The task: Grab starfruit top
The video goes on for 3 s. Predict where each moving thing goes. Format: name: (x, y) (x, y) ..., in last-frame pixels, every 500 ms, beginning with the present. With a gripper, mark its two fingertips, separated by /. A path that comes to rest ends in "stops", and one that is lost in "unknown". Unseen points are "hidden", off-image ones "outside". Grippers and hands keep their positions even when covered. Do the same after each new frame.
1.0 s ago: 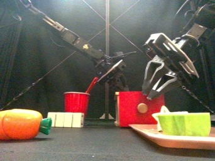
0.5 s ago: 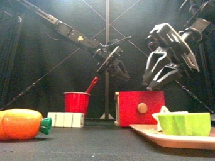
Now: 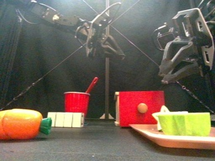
left gripper: (125, 57)/(123, 59) (98, 45)/(96, 47) (88, 40)/(87, 42) (86, 39)/(85, 41) (87, 41)/(85, 43) (87, 42)/(86, 44) (87, 43)/(86, 46)
right gripper: (160, 75)/(163, 83) (164, 79)/(166, 90) (166, 97)/(170, 108) (165, 117)/(169, 121) (160, 121)/(165, 124) (159, 122)/(164, 124) (158, 124)/(164, 125)

